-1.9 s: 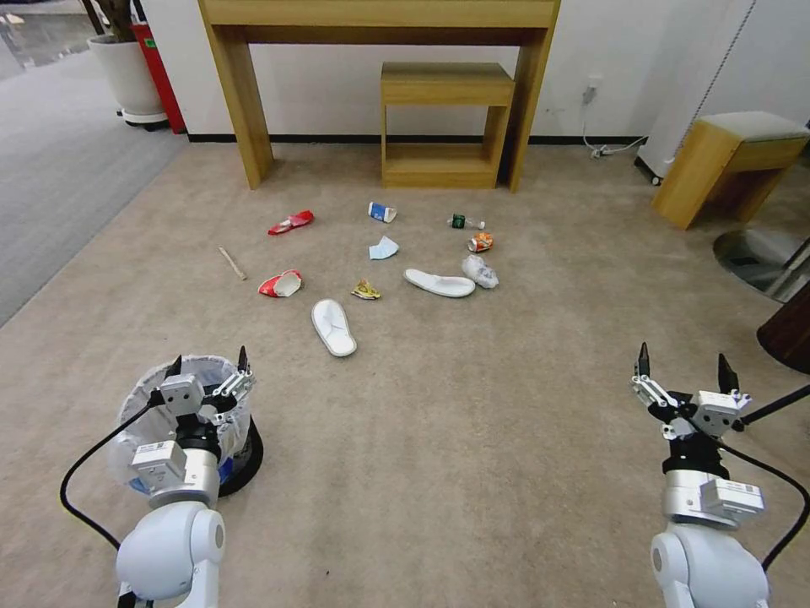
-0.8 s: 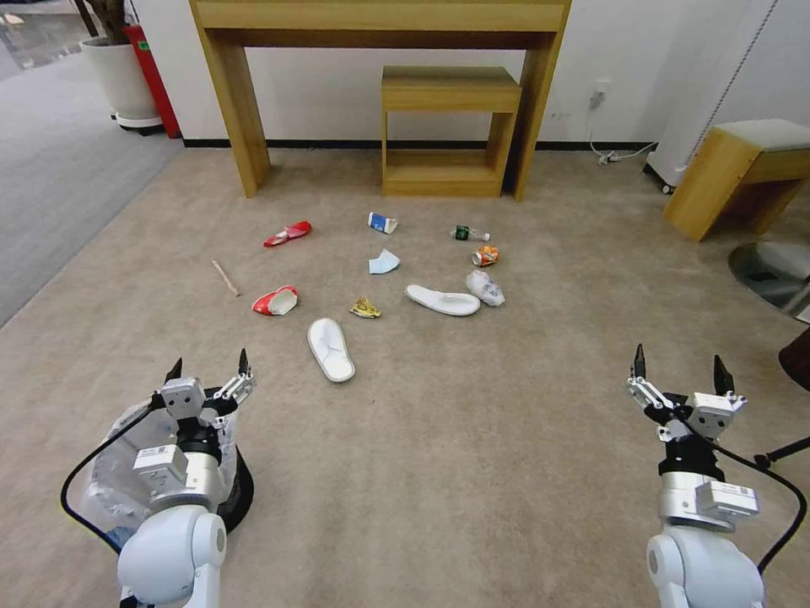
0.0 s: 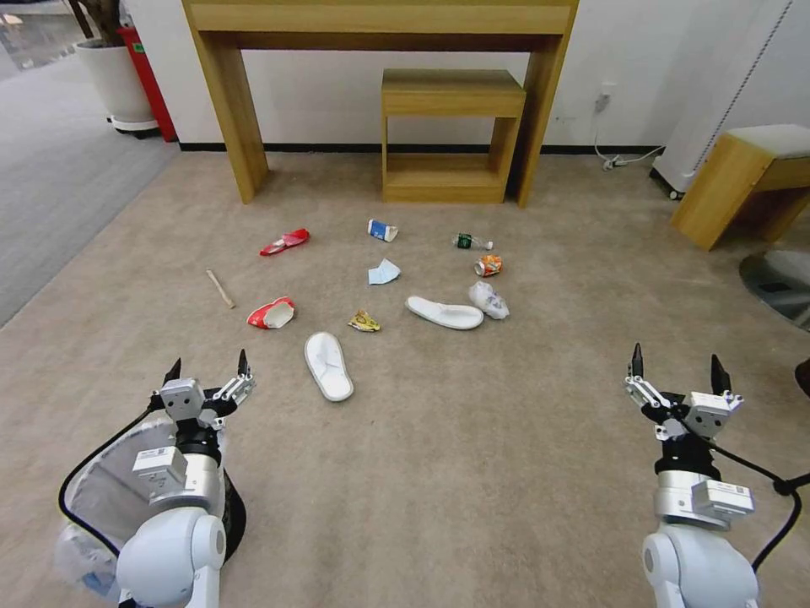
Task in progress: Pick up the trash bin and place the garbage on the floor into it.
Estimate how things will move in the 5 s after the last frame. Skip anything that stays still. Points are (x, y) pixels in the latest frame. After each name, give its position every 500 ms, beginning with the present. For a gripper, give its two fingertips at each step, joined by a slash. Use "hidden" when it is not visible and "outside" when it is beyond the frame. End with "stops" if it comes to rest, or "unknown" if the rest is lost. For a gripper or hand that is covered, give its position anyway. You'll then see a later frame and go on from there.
trash bin with plastic liner: (152, 508) (148, 514) (158, 514) (174, 514) (192, 514) (211, 514) (234, 514) (255, 514) (274, 514) (292, 514) (292, 514)
robot's left gripper: (183, 365)/(246, 354) (183, 365)/(247, 355) (184, 365)/(247, 355) (185, 366)/(247, 355) (185, 365)/(248, 355) (185, 366)/(247, 355) (185, 365)/(248, 355) (185, 366)/(247, 355) (183, 369)/(246, 358) (185, 379)/(247, 368) (200, 399)/(259, 387)

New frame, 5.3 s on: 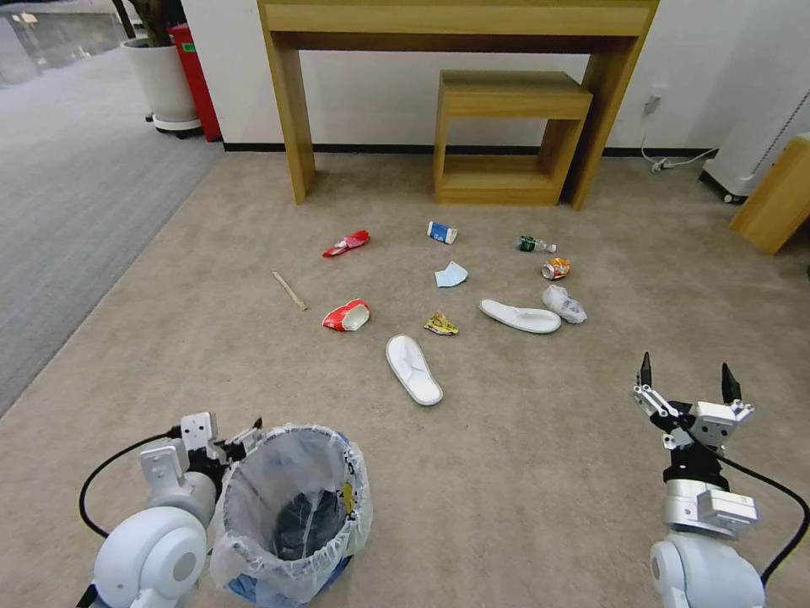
robot's left gripper: (205, 435)/(262, 423) (200, 471)/(261, 457) (197, 504)/(260, 490) (205, 512)/(265, 497) (210, 510)/(268, 494) (214, 514)/(271, 498) (220, 506)/(278, 492) (213, 493)/(273, 479) (213, 502)/(272, 486) (218, 503)/(270, 489) (235, 505)/(258, 498)
robot's right gripper: (726, 367)/(647, 356) (727, 371)/(648, 359) (728, 373)/(648, 361) (725, 376)/(646, 364) (721, 379)/(644, 367) (717, 380)/(641, 368) (717, 377)/(641, 365) (715, 375)/(639, 363) (715, 378)/(638, 366) stops

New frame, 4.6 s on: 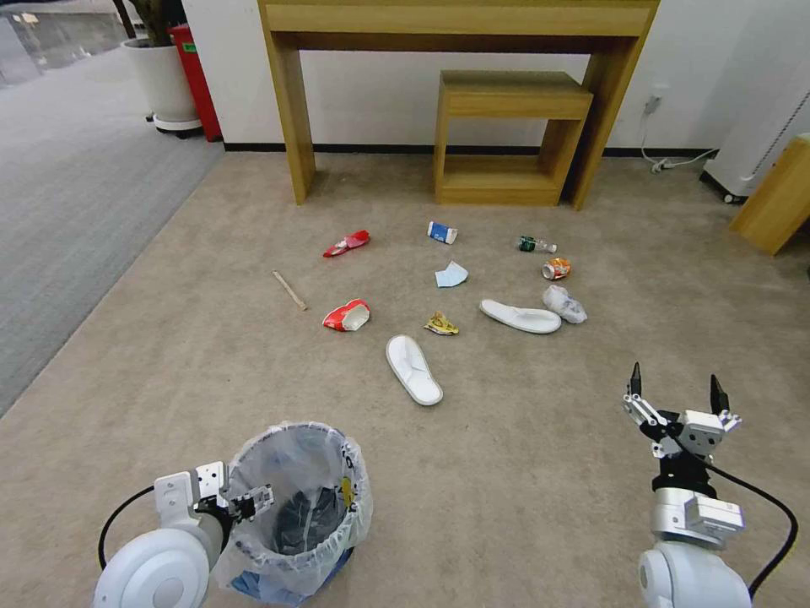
trash bin with plastic liner: (294, 512) (300, 511) (302, 508) (302, 505) (303, 491) (296, 471) (286, 468) (278, 469) stops
robot's left gripper: (221, 503)/(268, 490) (240, 506)/(254, 501) (247, 506)/(247, 506) (247, 497)/(247, 497) (249, 481)/(249, 481) (242, 463)/(242, 462) (223, 453)/(223, 453) (219, 458)/(220, 458) stops

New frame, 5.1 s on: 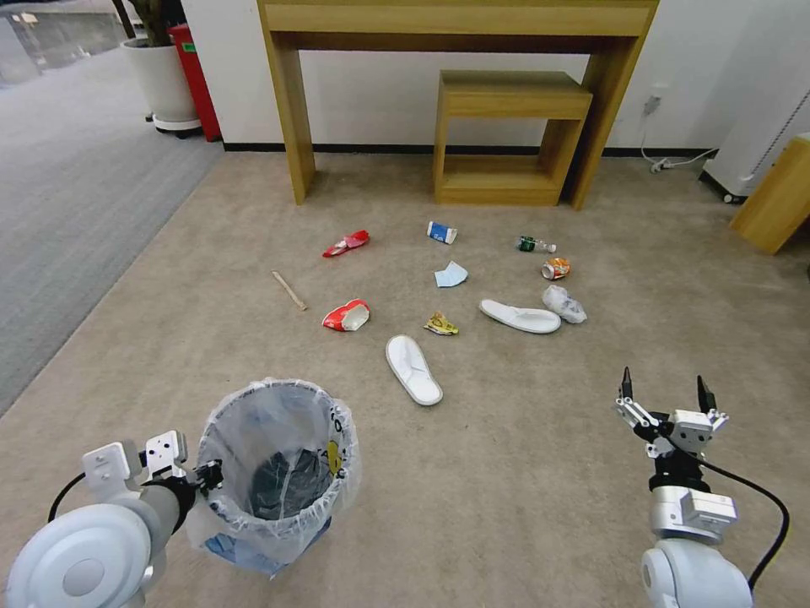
robot's right gripper: (700, 380)/(627, 371) (698, 380)/(625, 370) (697, 378)/(625, 370) (697, 378)/(624, 369) (695, 379)/(622, 370) (691, 379)/(622, 370) (688, 381)/(620, 372) stops

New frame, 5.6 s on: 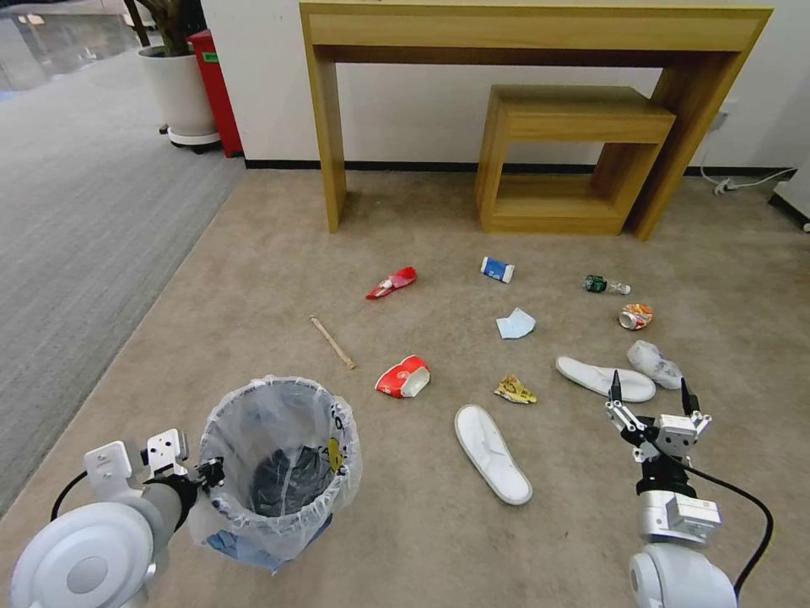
robot's left gripper: (221, 462)/(221, 462) (221, 462)/(221, 462) (220, 462)/(221, 462) (220, 462)/(221, 462) (220, 463)/(221, 463) (221, 465)/(222, 465) (221, 471)/(221, 471) stops
robot's right gripper: (683, 382)/(616, 374) (682, 383)/(616, 375) (678, 384)/(613, 376) (675, 383)/(610, 376) (655, 390)/(590, 385) (630, 411)/(570, 407) (591, 441)/(537, 444) (576, 462)/(523, 473) (568, 476)/(517, 489) (574, 487)/(523, 498) (555, 489)/(506, 501)

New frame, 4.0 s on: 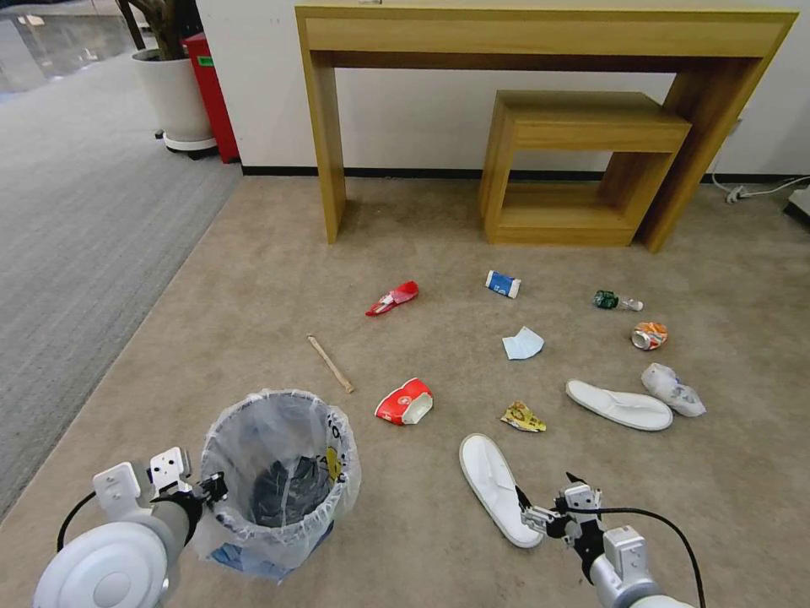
robot's right gripper: (568, 476)/(517, 489) (574, 487)/(523, 498) (555, 489)/(506, 501) (548, 490)/(501, 503) (548, 487)/(502, 498) (544, 483)/(499, 493) (535, 479)/(492, 489) (527, 476)/(484, 485) (528, 468)/(486, 476) (521, 463)/(480, 471) (520, 465)/(479, 473)

